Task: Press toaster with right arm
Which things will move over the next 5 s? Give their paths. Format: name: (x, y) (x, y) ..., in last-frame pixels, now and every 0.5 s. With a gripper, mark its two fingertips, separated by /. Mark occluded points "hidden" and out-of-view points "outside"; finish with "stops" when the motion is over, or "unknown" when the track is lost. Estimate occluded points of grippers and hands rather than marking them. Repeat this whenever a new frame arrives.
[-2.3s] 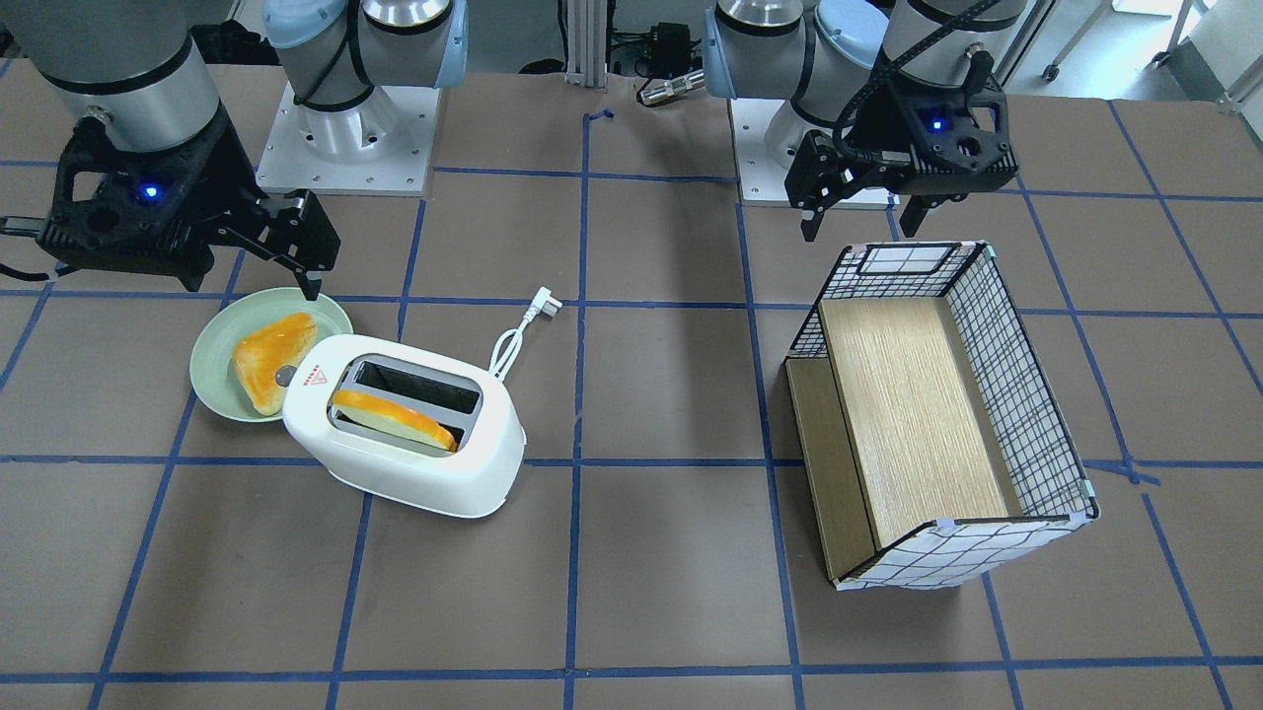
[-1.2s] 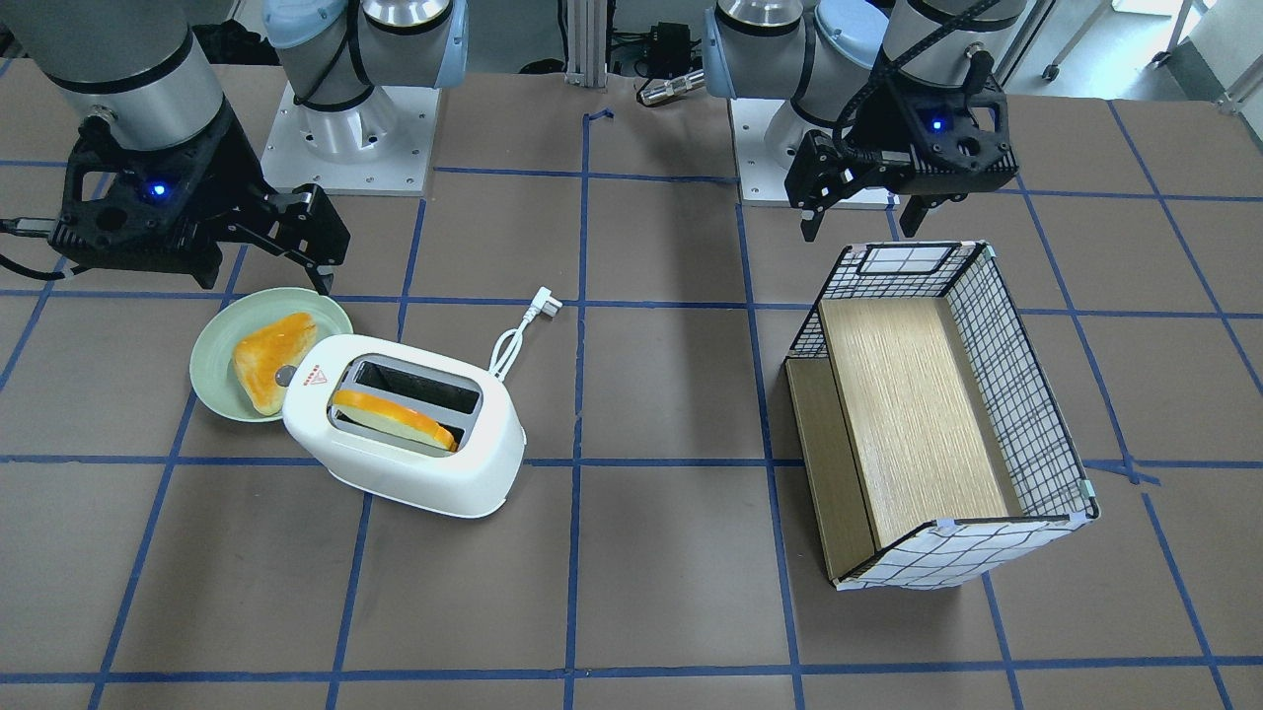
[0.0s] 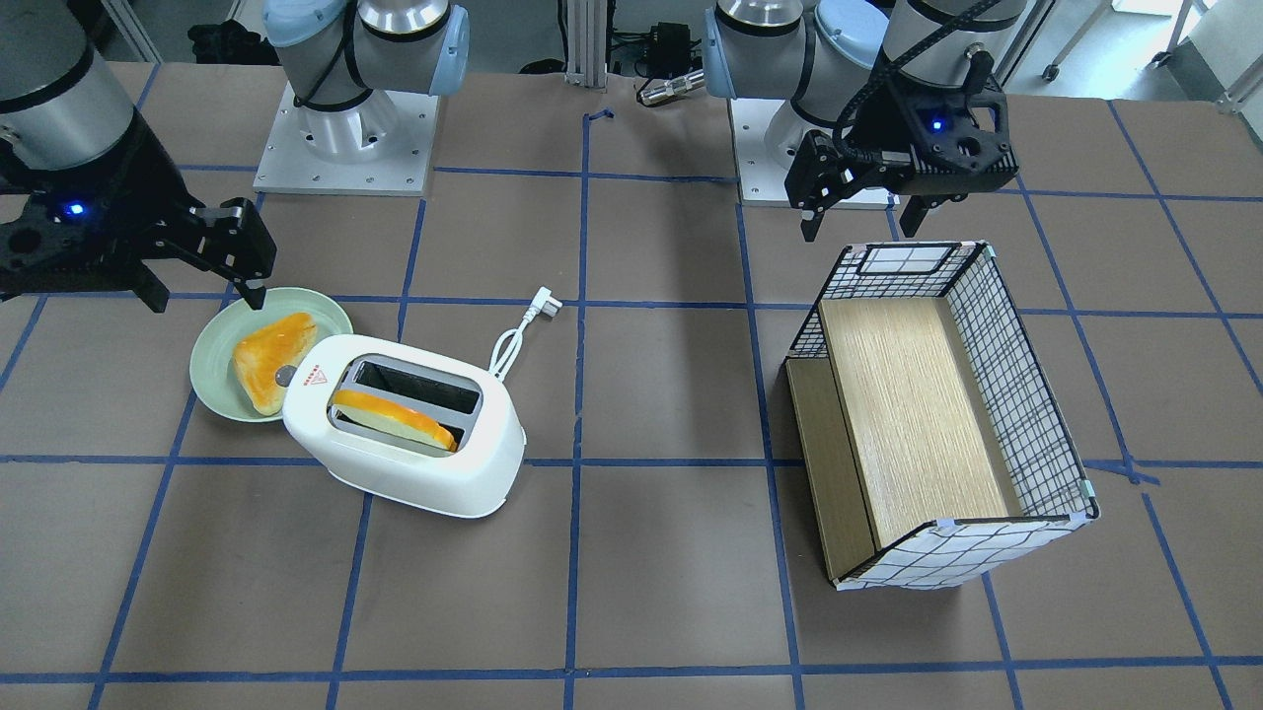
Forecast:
robot's right gripper: (254, 299)/(170, 302) (231, 331)/(228, 331) (248, 350)/(248, 350) (279, 359)/(278, 359) (274, 364)/(274, 364) (281, 369)/(280, 369) (290, 365)/(290, 365) (299, 363)/(299, 364) (301, 370)/(301, 370) (300, 382)/(300, 382) (302, 387)/(302, 387)

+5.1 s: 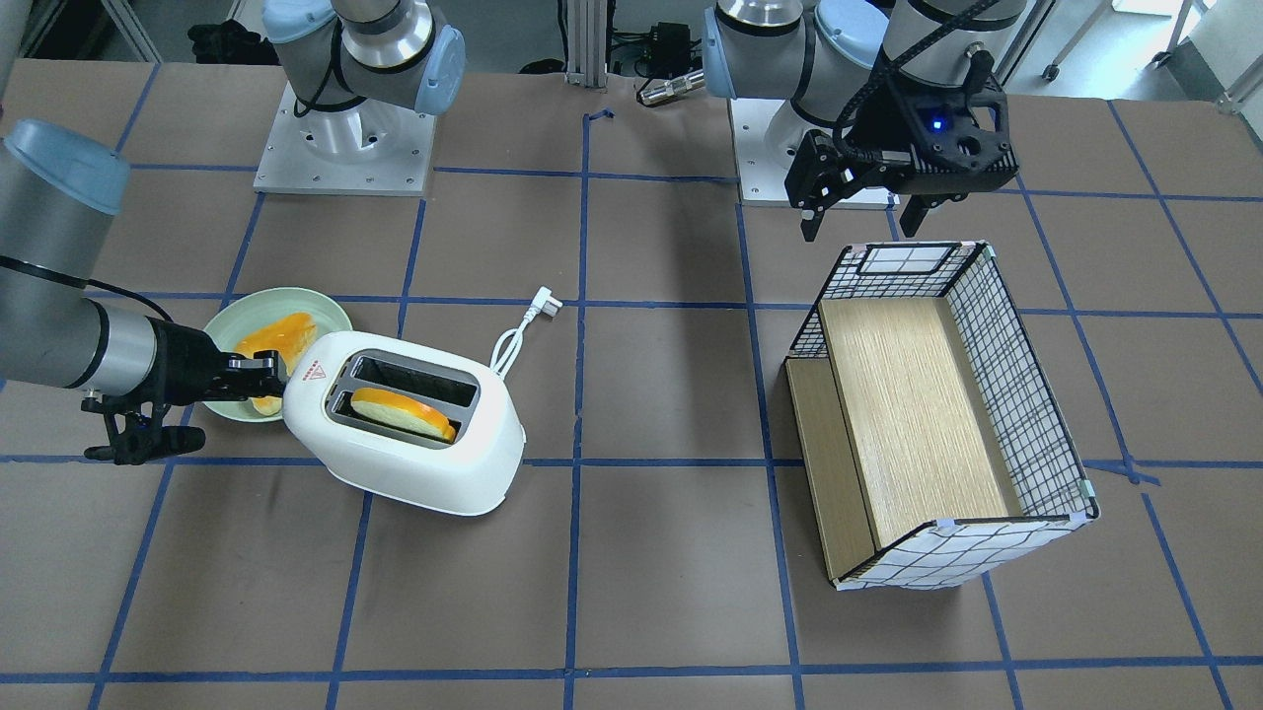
robot's right gripper: (301, 387)/(301, 387) (281, 379)/(281, 379) (247, 350)/(247, 350) (146, 278)/(140, 278) (161, 250)/(81, 237) (256, 262)/(160, 242) (278, 275)/(174, 254) (305, 275)/(200, 258) (332, 280)/(227, 266) (305, 289)/(199, 276) (296, 292)/(190, 279)

